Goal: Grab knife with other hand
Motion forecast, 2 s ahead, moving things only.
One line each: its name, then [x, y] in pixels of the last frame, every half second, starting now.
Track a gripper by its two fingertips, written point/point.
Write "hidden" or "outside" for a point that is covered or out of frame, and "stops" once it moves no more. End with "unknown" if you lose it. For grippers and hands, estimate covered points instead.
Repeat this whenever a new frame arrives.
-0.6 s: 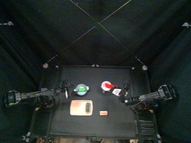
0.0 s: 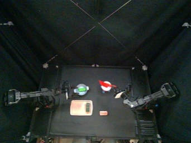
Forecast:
red plastic knife: [106, 84] [99, 92] [96, 94] [94, 95] [93, 96]
robot's left gripper: [78, 88]/[79, 94] [80, 92]/[79, 99] [80, 93]/[79, 100] [82, 93]/[81, 100] [86, 93]/[85, 100]
robot's right gripper: [113, 87]/[113, 87] [105, 92]/[106, 92] [103, 95]/[103, 94] [101, 97]/[101, 96] [101, 98]/[101, 97]

